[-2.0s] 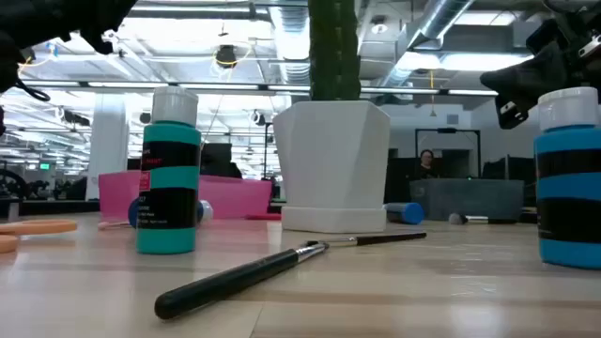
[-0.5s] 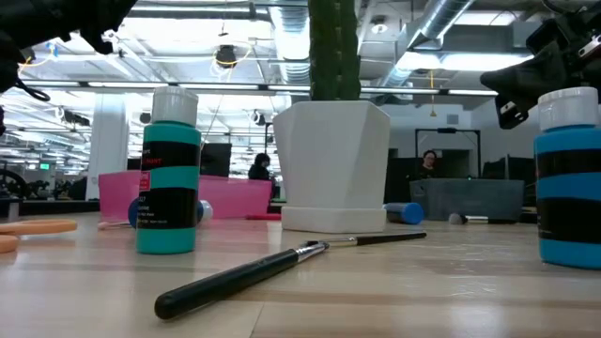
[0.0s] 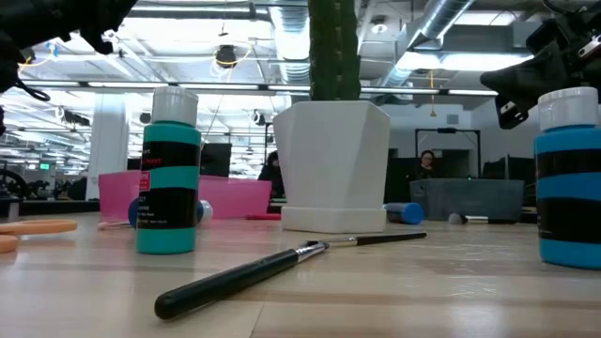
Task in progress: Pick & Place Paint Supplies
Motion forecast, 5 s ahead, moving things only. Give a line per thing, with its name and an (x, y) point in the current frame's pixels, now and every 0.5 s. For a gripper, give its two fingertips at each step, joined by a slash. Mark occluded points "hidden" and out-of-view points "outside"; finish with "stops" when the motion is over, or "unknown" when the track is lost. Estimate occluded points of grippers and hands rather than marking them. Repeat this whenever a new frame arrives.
robot's left gripper: outside (183, 39)/(181, 29) (187, 39)/(183, 27) outside outside outside outside outside outside outside outside
robot's right gripper: (485, 83)/(485, 83) (485, 83)/(485, 83) (485, 83)/(485, 83) (485, 83)/(485, 83) (497, 7)/(497, 7) outside outside outside outside outside outside

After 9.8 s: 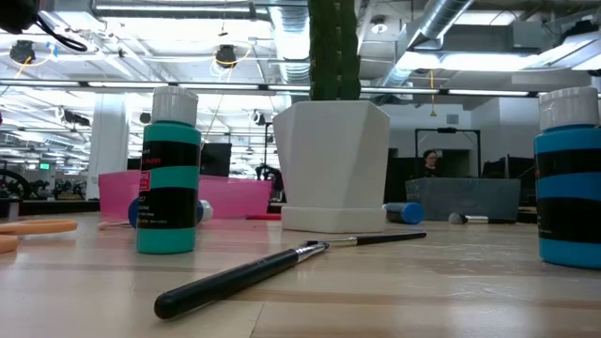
robot's right gripper: outside outside outside outside (567, 32)/(567, 32) outside outside outside outside outside outside

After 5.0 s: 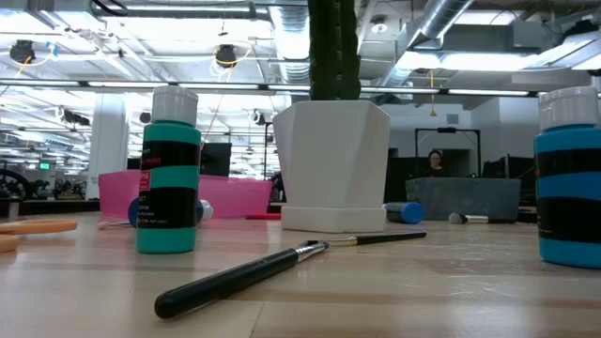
red-handled scissors: hidden hidden hidden hidden hidden hidden (188, 30) (193, 77) (198, 124) hidden hidden
robot's left gripper: outside outside outside outside outside outside outside (197, 54)/(197, 54) (205, 130)/(206, 130) (204, 155)/(204, 155) (201, 158)/(201, 158)

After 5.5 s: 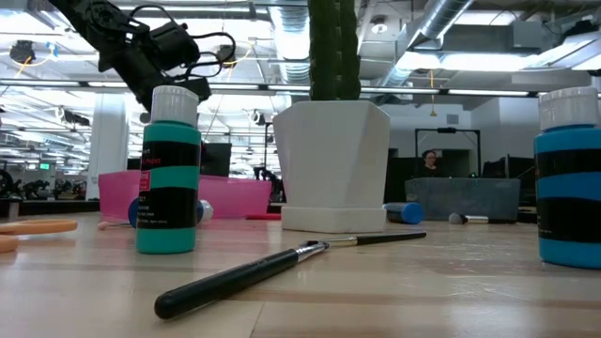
orange-handled scissors: (21, 232) (21, 232) (21, 232) (21, 232) (21, 232) (21, 232) (21, 232) (20, 232) (18, 230) (10, 218) (18, 175)
robot's left gripper: (206, 156)/(208, 155) (212, 136)/(214, 135) (196, 44)/(183, 36) (71, 34)/(40, 14) outside outside outside outside outside outside outside

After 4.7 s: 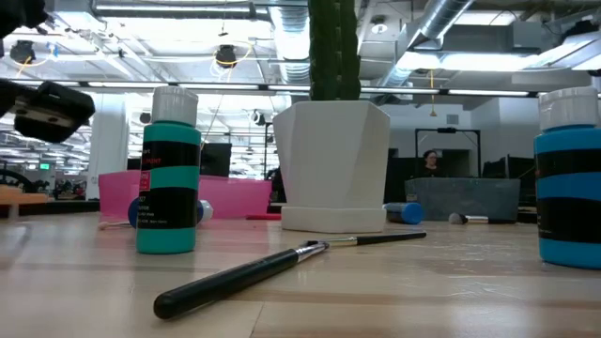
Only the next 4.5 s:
orange-handled scissors: (9, 196) (23, 161) (124, 155) (208, 107) (223, 121) (215, 163) (210, 176) hidden hidden hidden
robot's left gripper: outside (6, 161)/(6, 161) (157, 146)/(157, 146) (227, 96)/(227, 96) (237, 117)/(237, 117) (230, 159)/(230, 159) (217, 182)/(217, 182) (216, 185)/(216, 185) (210, 191)/(210, 191) (209, 193)/(209, 193)

